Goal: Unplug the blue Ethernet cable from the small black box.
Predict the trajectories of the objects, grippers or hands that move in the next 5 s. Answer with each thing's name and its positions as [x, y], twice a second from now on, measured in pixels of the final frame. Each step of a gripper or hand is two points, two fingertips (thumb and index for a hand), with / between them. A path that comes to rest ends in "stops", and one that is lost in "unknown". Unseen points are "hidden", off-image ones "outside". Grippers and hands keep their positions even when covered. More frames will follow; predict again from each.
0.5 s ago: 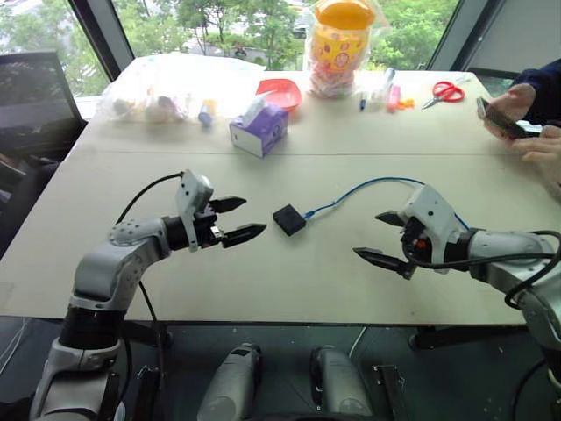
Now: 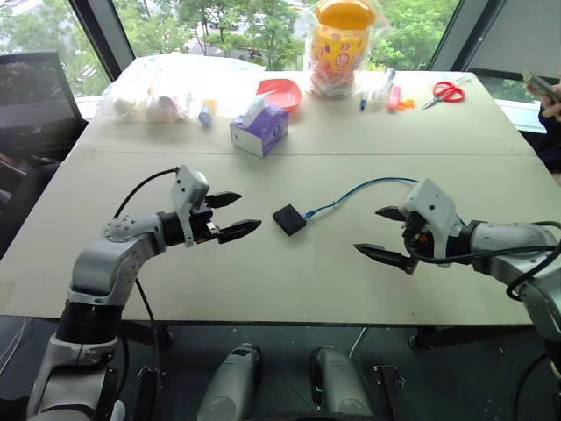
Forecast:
small black box: [289, 220] [287, 220] [284, 220] [280, 218] [283, 201] [282, 181] [278, 181] [276, 185] [275, 185] [276, 187] [275, 191]
blue Ethernet cable: [399, 179] [396, 179] [394, 178] [391, 177] [396, 183] [398, 192] [395, 194] [394, 200] [394, 204] stops
dark smartphone: [543, 86] [542, 87] [541, 88] [537, 89] [538, 90] [535, 91] [536, 93] stops
left gripper: [242, 196]/[262, 222] [240, 195]/[261, 222] [239, 194]/[260, 221] [238, 193]/[259, 220] [242, 183]/[263, 206] [254, 171]/[271, 187] [273, 177]/[281, 190] [276, 183]/[282, 196] [275, 182]/[280, 195] [276, 185]/[280, 198] [276, 188]/[280, 202]
right gripper: [374, 211]/[353, 246] [345, 210]/[333, 241] [317, 208]/[312, 236] [293, 210]/[294, 226] [297, 202]/[297, 209] [298, 182]/[298, 190] [294, 182]/[295, 193] [296, 182]/[292, 202] [303, 187]/[292, 211] [300, 192]/[290, 207] [295, 195]/[290, 204]
human hand on the left: [554, 87]/[529, 89] [550, 85]/[529, 92] [545, 84]/[528, 95] [539, 82]/[525, 96] [539, 83]/[525, 98] [536, 83]/[522, 98] [536, 86]/[523, 101] stops
human hand on the right: [558, 99]/[543, 113] [555, 100]/[539, 112] [551, 101]/[534, 111] [546, 101]/[528, 110] [546, 102]/[527, 111] [543, 103]/[524, 112] [544, 106]/[526, 114] stops

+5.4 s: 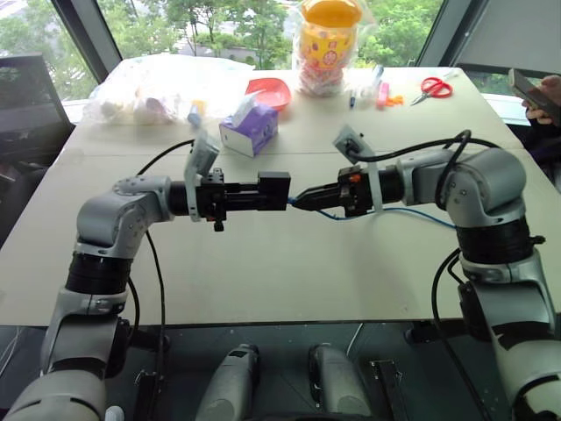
small black box: [273, 191] [274, 197] [272, 198] [272, 199] [273, 200] [273, 200] [273, 202] [261, 200] [272, 191] [282, 193] [273, 199]
blue Ethernet cable: [393, 209] [394, 210] [393, 209] [394, 212] [396, 216] [396, 218] [396, 218] [397, 220] [397, 210] [385, 211] [375, 214]
left gripper: [274, 188]/[279, 203] [274, 193]/[279, 209] [273, 194]/[277, 210] [273, 195]/[278, 211] [274, 196]/[278, 212] [274, 196]/[278, 212] [273, 197]/[277, 213] [262, 195]/[267, 211] [272, 187]/[280, 198] [279, 187]/[289, 200] [269, 190]/[286, 219]
right gripper: [295, 198]/[290, 205] [297, 204]/[294, 210] [290, 201]/[286, 214] [291, 203]/[286, 214] [291, 206]/[287, 215] [291, 208]/[288, 214] [291, 209]/[288, 215] [346, 197]/[344, 202] [357, 158]/[354, 163] [368, 148]/[363, 154] [361, 153]/[354, 159]

